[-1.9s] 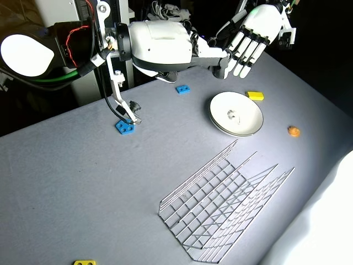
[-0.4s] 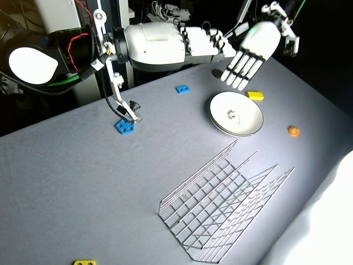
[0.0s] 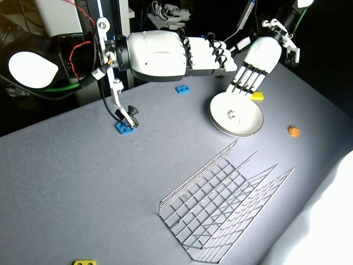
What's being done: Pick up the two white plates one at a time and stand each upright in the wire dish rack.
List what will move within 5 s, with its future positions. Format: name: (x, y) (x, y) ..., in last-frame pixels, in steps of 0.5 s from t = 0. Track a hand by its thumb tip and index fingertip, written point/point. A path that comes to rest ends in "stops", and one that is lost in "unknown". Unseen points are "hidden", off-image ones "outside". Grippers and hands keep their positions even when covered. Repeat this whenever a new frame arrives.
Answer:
white plate: (236, 113) (236, 113) (236, 113) (236, 113) (235, 114) (230, 116) (227, 117) stops
left robot hand: (172, 77)/(230, 64) (169, 85)/(231, 66) (168, 88)/(229, 68) (167, 90)/(227, 71) (167, 93)/(225, 74) (169, 97)/(225, 78) (171, 107)/(225, 92) (182, 117)/(228, 101) (193, 122)/(232, 106) (202, 123)/(233, 113) (204, 123)/(228, 113)
right robot hand: (223, 56)/(226, 95) (227, 61)/(231, 99) (231, 68)/(238, 105) (231, 70)/(237, 105) (230, 71)/(236, 106) (224, 74)/(227, 110) (218, 78)/(222, 113) stops

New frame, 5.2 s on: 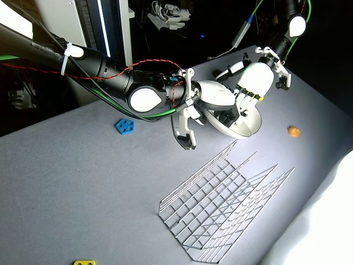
white plate: (226, 117) (226, 113) (227, 106) (231, 97) (239, 91) (248, 101) (255, 120) (254, 141) (247, 160) (239, 174) (233, 184)
left robot hand: (204, 123)/(226, 113) (208, 117)/(229, 108) (212, 107)/(234, 97) (219, 92)/(241, 86) (228, 77)/(250, 76) (240, 81)/(262, 81) (248, 96)/(276, 100) (249, 117)/(276, 123) (243, 138)/(269, 147) (235, 154)/(260, 167) (231, 164)/(255, 181)
right robot hand: (216, 79)/(221, 115) (224, 67)/(236, 102) (235, 52)/(254, 88) (245, 45)/(270, 79) (252, 40)/(273, 77) (247, 38)/(266, 75) (235, 49)/(256, 78) (228, 57)/(245, 87) (226, 64)/(241, 99) (227, 68)/(241, 104) (228, 69)/(243, 105)

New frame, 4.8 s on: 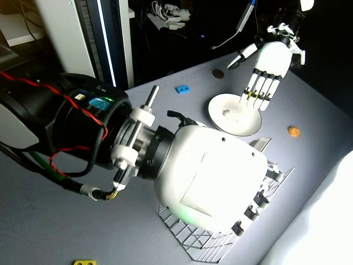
white plate: (234, 181) (231, 190) (227, 200) (225, 205) (224, 205) stops
white plate: (235, 115) (235, 115) (235, 115) (235, 115) (235, 115) (235, 115) (235, 115) (235, 115) hidden hidden (244, 113)
left robot hand: (232, 161)/(256, 177) (229, 168)/(253, 187) (227, 176)/(249, 196) (226, 179)/(247, 200) (226, 179)/(246, 199) (226, 179)/(246, 199) (232, 172)/(257, 199) (242, 161)/(275, 199) (251, 115)/(307, 157) (250, 66)/(331, 99) (216, 93)/(282, 86)
right robot hand: (228, 68)/(242, 104) (229, 70)/(244, 105) (230, 71)/(245, 106) (230, 72)/(244, 107) (229, 74)/(243, 109) (230, 75)/(244, 110) (231, 76)/(245, 110) (231, 76)/(245, 111) (231, 77)/(246, 111) stops

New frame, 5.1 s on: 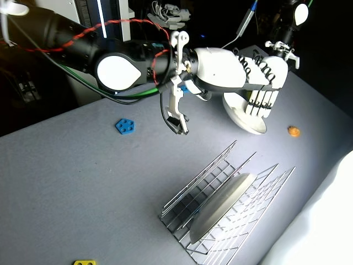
white plate: (244, 113) (245, 113) (246, 113) (246, 113) (245, 112) (244, 112) (241, 114) (239, 111) (239, 105) (238, 99) (250, 93)
left robot hand: (209, 99)/(272, 84) (204, 115)/(250, 100) (216, 120)/(257, 108) (223, 121)/(259, 109) (224, 119)/(250, 111) (224, 116)/(243, 112) (222, 117)/(242, 113) (221, 112)/(242, 108) (225, 100)/(245, 100) (228, 88)/(248, 91) (240, 78)/(260, 82)
right robot hand: (231, 79)/(247, 114) (230, 79)/(247, 114) (230, 80)/(247, 114) (230, 80)/(247, 114) (230, 80)/(247, 114) (231, 79)/(248, 114) (235, 77)/(254, 112) (242, 74)/(261, 110) (248, 70)/(266, 109) (254, 65)/(270, 108) (256, 64)/(272, 108)

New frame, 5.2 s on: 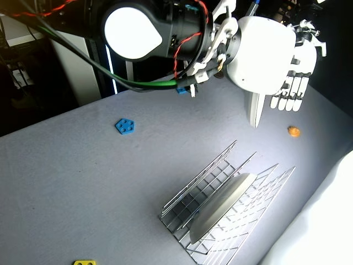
white plate: (223, 207) (223, 207) (223, 207) (223, 207) (223, 207) (223, 207) (223, 208) (222, 211) (220, 214) (222, 218) (225, 222)
white plate: (255, 90) (255, 92) (257, 101) (254, 116) (249, 128) (244, 141) (240, 152) (235, 157) (230, 162) (228, 164) (229, 165)
left robot hand: (245, 75)/(265, 78) (247, 74)/(268, 79) (249, 82)/(270, 88) (246, 96)/(269, 104) (243, 105)/(265, 116) (240, 115)/(262, 129) (236, 124)/(258, 140) (233, 129)/(253, 145) (229, 135)/(248, 151) (229, 137)/(246, 153) (230, 136)/(249, 154)
right robot hand: (256, 64)/(272, 108) (256, 64)/(272, 107) (256, 65)/(272, 107) (254, 66)/(271, 107) (251, 69)/(269, 108) (248, 72)/(267, 108) (245, 75)/(265, 109) stops

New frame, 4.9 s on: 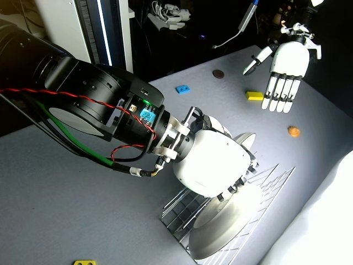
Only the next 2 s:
left robot hand: (230, 137)/(247, 153) (235, 130)/(262, 156) (243, 117)/(278, 150) (254, 93)/(303, 128) (270, 69)/(334, 100)
right robot hand: (243, 75)/(264, 109) (242, 74)/(262, 108) (242, 74)/(261, 108) (240, 73)/(258, 107) (237, 70)/(254, 103)

